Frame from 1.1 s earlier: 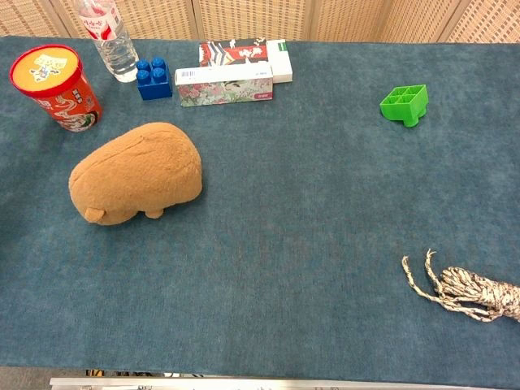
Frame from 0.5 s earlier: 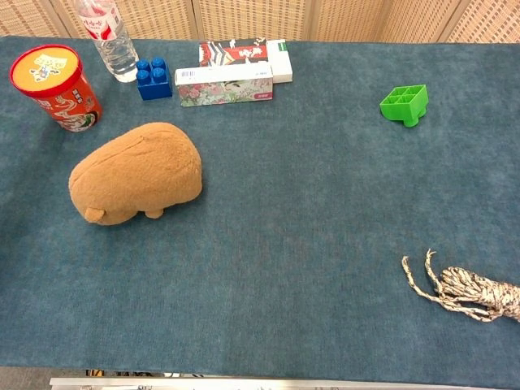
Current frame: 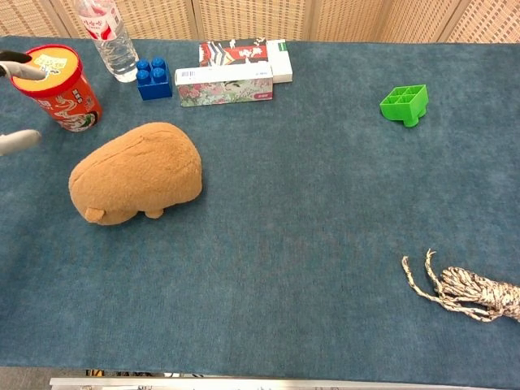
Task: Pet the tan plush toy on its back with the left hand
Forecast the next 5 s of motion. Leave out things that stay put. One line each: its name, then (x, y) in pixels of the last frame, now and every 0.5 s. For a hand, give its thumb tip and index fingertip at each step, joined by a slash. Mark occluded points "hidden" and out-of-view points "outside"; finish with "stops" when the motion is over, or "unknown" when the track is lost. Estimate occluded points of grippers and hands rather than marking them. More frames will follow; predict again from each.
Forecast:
white five-fingered robot hand: (39, 136)/(44, 76) (97, 128)/(133, 100) (154, 138)/(181, 116) (184, 157)/(205, 132) (191, 169)/(208, 143) (189, 170)/(203, 145) (199, 170)/(209, 146) (196, 174)/(206, 150) (197, 180)/(208, 153) (208, 182)/(218, 156) (195, 166)/(200, 142)

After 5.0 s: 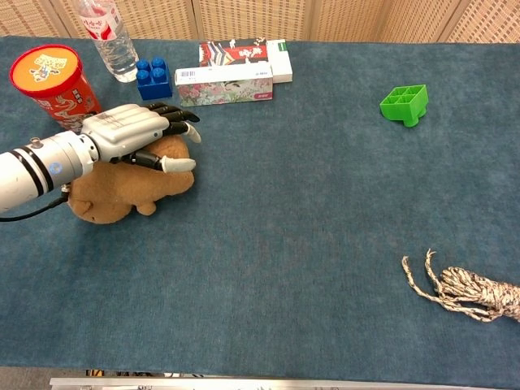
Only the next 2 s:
white five-fingered robot hand: (194, 164)/(199, 141) (200, 185)/(207, 158) (184, 153)/(192, 128) (116, 103)/(132, 76) outside

